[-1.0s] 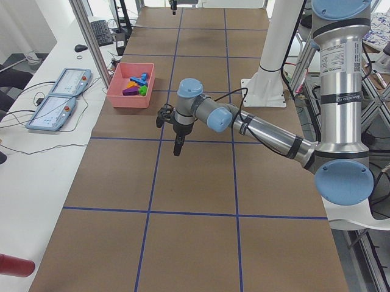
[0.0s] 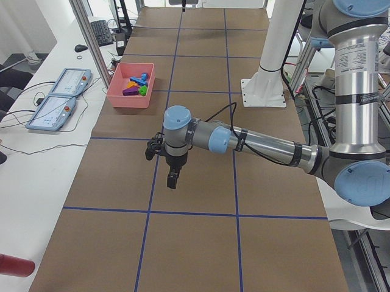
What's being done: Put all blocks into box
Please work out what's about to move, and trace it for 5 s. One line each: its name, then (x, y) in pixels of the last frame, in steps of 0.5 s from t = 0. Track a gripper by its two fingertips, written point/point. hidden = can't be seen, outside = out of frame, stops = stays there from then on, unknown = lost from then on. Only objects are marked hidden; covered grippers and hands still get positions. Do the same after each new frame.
robot's left gripper: (174, 197)/(180, 178) (175, 207)/(179, 185) (166, 200)/(170, 179) (164, 195)/(169, 173) (163, 191)/(169, 170) (163, 191)/(169, 169) (165, 192)/(170, 171) stops
robot's right gripper: (185, 12)/(185, 8) (189, 11)/(189, 7) (192, 10)/(193, 6) (194, 6)/(196, 2) (197, 5)/(198, 0) stops

